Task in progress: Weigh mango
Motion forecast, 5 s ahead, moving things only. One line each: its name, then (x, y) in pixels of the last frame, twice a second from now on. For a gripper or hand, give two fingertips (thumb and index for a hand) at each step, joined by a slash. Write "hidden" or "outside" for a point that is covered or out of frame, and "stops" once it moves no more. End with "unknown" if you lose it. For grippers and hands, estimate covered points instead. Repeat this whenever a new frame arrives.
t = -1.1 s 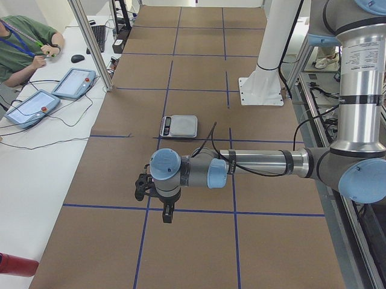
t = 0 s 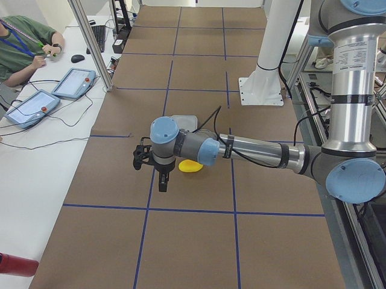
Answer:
yellow mango: (191, 165) (191, 165) (191, 165) (191, 165) (194, 159) (185, 137) (178, 122) (179, 123) (180, 123) (180, 124) hidden
black robot gripper: (162, 191)/(164, 184) (171, 185)/(172, 177) (179, 178)/(180, 170) (187, 172)/(188, 163) (190, 165)/(191, 156) (180, 143)/(181, 135) (173, 127)/(173, 119) (174, 128)/(174, 120) (176, 128)/(175, 121) (175, 127)/(175, 120) (163, 139)/(165, 132)
human hand on the right: (43, 48)/(48, 54) (43, 48)/(48, 53) (44, 48)/(49, 53) (45, 48)/(50, 53) (48, 47)/(54, 52) (46, 47)/(52, 52) (44, 44)/(50, 49) (43, 37)/(49, 41) (42, 30)/(48, 34) (44, 30)/(51, 33) (46, 31)/(52, 34)

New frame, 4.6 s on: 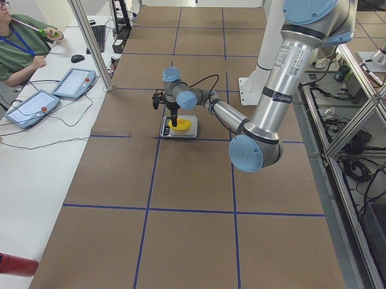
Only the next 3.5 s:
black robot gripper: (174, 126)/(174, 119) (160, 144)/(161, 137) (145, 162)/(149, 154) (145, 183)/(149, 175) (151, 205)/(155, 197) (156, 222)/(159, 214) stops

